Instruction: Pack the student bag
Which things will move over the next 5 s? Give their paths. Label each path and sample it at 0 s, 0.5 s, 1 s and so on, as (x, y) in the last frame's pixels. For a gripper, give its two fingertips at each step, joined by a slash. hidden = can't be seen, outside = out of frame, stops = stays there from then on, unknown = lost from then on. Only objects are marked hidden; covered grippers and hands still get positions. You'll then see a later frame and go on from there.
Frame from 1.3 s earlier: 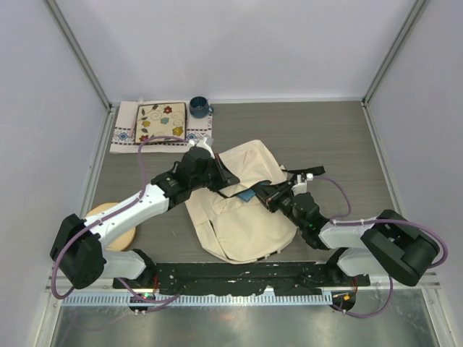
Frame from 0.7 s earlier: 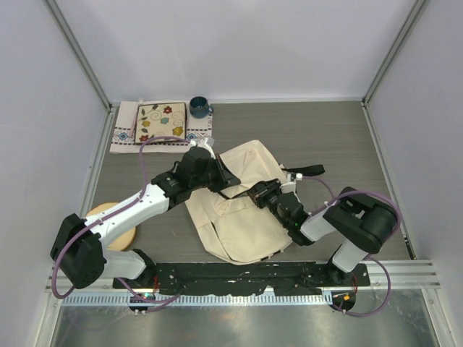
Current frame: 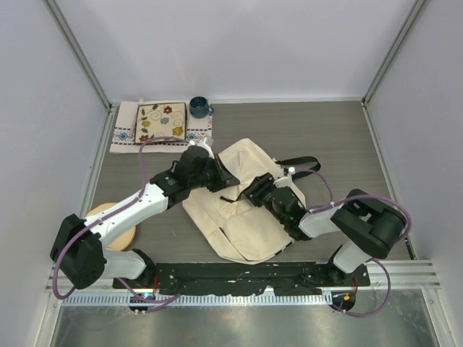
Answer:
robot's left gripper: (239, 182)/(239, 182) (238, 185)/(238, 185) (238, 186)/(238, 186) (236, 188)/(236, 188) (231, 194)/(241, 188) (201, 201)/(216, 192) (201, 216)/(212, 204) (207, 209)/(211, 206) (207, 200)/(208, 200) stops
robot's right gripper: (236, 180)/(241, 186) (246, 189)/(251, 193) (241, 187)/(243, 189) (246, 188)/(254, 192) (268, 191)/(278, 195) (266, 193)/(279, 194) (249, 197)/(259, 195) (236, 203)/(246, 198) (223, 208)/(233, 201) (219, 205)/(228, 197) (221, 199)/(224, 197)

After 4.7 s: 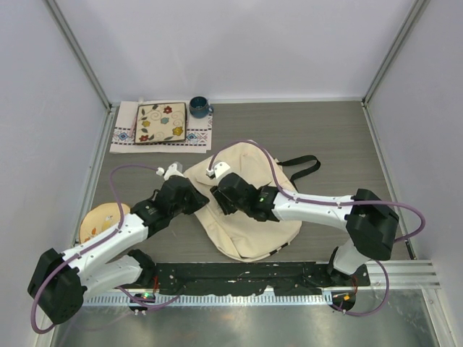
robot's left gripper: (206, 199)/(207, 198) (206, 199)/(206, 198) (202, 199)/(202, 199) (198, 200)/(198, 200) (198, 199)/(198, 199) (196, 200)/(196, 199) (211, 176)/(211, 176) (184, 179)/(205, 171) (154, 188)/(176, 177) (143, 197)/(165, 184) (141, 197)/(164, 184)
robot's right gripper: (220, 202)/(227, 197) (222, 198)/(222, 198) (234, 191)/(234, 191) (258, 179)/(259, 179) (268, 175)/(269, 175) (268, 180)/(269, 180) (283, 187)/(283, 188) (283, 172)/(304, 177) (323, 169)/(343, 182) (320, 183)/(344, 192) (321, 175)/(346, 182)

